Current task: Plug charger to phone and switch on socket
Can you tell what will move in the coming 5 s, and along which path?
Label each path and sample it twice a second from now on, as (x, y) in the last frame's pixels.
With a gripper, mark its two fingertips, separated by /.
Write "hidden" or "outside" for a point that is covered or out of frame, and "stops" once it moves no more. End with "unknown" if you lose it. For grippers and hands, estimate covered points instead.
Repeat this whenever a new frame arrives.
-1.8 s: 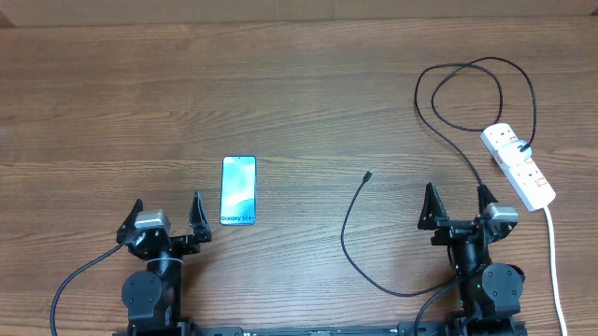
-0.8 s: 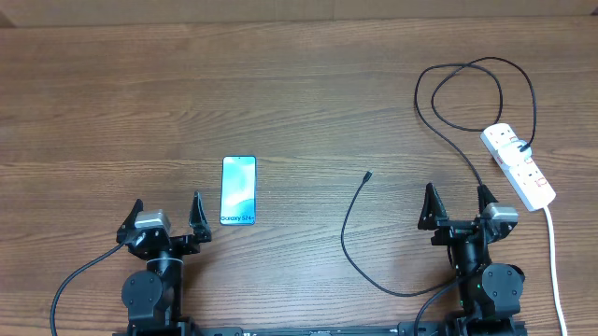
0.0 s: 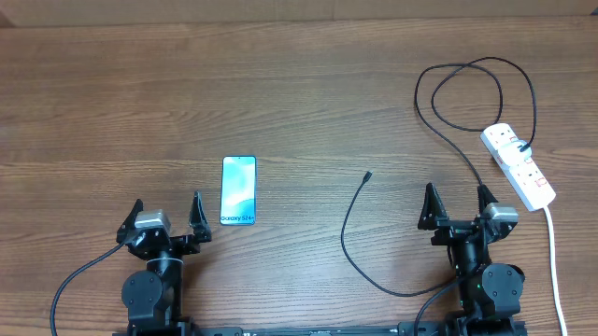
robot's left gripper: (144, 200)/(194, 195) (144, 200)/(194, 195) (144, 200)/(194, 195) (144, 200)/(194, 195) (160, 198)/(208, 198) (163, 203)/(211, 205) (162, 185)/(210, 183) (160, 164)/(208, 158) (184, 165)/(225, 159) (185, 140)/(233, 139) (191, 130)/(240, 129)

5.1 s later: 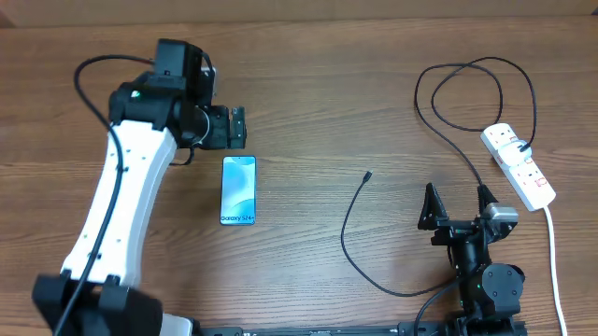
robot's left gripper: (193, 138)/(241, 136) (206, 164)/(251, 159) (211, 171)/(255, 165) (214, 179)/(256, 173) (217, 179)/(258, 174) (217, 190)/(258, 187) (218, 192)/(254, 192) (222, 194)/(249, 194) stops

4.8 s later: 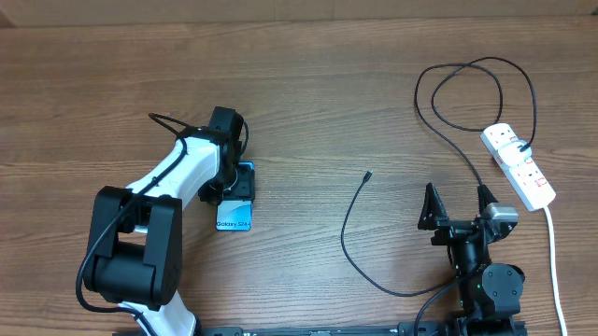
blue-screen smartphone: (235, 196) (236, 195) (237, 194) (238, 193) (238, 185) (239, 179) (239, 176) (245, 175) (256, 178) (263, 183) (269, 189)
robot's left gripper: (223, 198)/(248, 197) (223, 198)/(249, 198) (224, 197)/(250, 196) (225, 195)/(251, 194) (225, 186)/(251, 185) (226, 180)/(253, 179) (226, 177)/(254, 176) (231, 178)/(258, 176) (244, 181)/(270, 176) (255, 191)/(280, 183) (263, 197)/(287, 187)

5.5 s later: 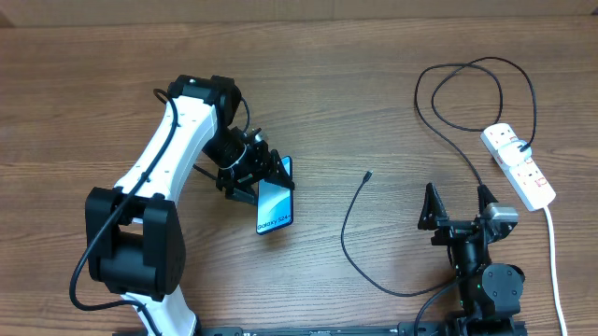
blue-screen smartphone: (275, 195) (276, 196) (278, 194) (280, 187) (281, 179) (277, 172) (267, 165) stops
robot's left gripper: (263, 201)/(288, 189) (265, 201)/(289, 189) (265, 202)/(289, 190) (269, 202)/(292, 189) (271, 194)/(294, 182) (265, 175)/(289, 164) (255, 169)/(279, 160) stops
robot's right gripper: (432, 186)/(479, 188) (432, 186)/(479, 188) (432, 186)/(479, 188) (432, 186)/(479, 188) (432, 186)/(479, 188) (432, 186)/(479, 188) (425, 188)/(470, 187) (388, 214)/(409, 201) (380, 217)/(398, 212) (379, 209)/(405, 224) (367, 193)/(391, 210)

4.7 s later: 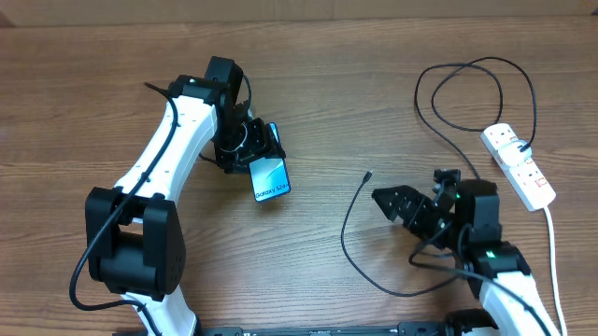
blue-screen smartphone: (266, 161) (266, 162) (266, 158) (265, 153) (269, 144) (293, 144) (325, 152) (335, 157) (335, 159) (332, 169) (327, 178)
robot's left gripper: (255, 168)/(279, 158) (254, 168)/(278, 157) (255, 165)/(278, 153) (256, 162)/(278, 146) (260, 154)/(279, 134) (287, 154)/(305, 133) (320, 163)/(340, 144) (328, 166)/(348, 146) (329, 165)/(349, 146) (313, 161)/(348, 137) (238, 159)/(269, 132)
robot's right gripper: (375, 193)/(400, 210) (362, 204)/(384, 219) (373, 209)/(401, 224) (365, 180)/(387, 196) (322, 185)/(346, 189) (316, 169)/(340, 173) (324, 165)/(340, 169) (334, 163)/(339, 164) (339, 163)/(339, 164) (336, 174)/(336, 174) (327, 184)/(327, 184)

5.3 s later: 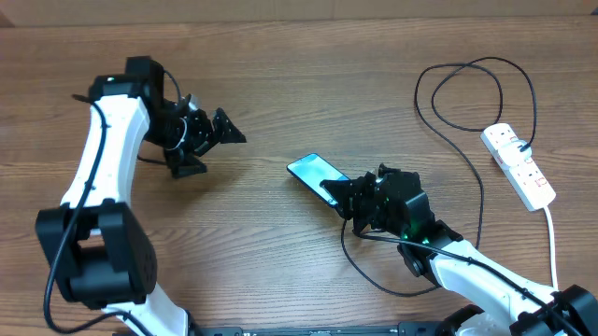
blue-screen smartphone: (323, 182) (320, 180) (313, 183) (290, 188) (274, 186) (266, 184) stops
robot's left gripper: (209, 167)/(242, 142) (193, 174)/(232, 151) (201, 173)/(236, 143) (205, 165)/(240, 137) (208, 163)/(242, 135) (213, 162)/(245, 133) (213, 162)/(245, 133) (211, 163)/(244, 134) (211, 163)/(244, 134) (211, 166)/(244, 136) (231, 186)/(261, 154)
robot's right gripper: (324, 186)/(324, 186) (323, 183)/(323, 183) (324, 175)/(324, 175) (292, 208)/(292, 208) (276, 192)/(276, 192) (272, 190)/(272, 190) (272, 191)/(272, 191) (273, 188)/(273, 188) stops

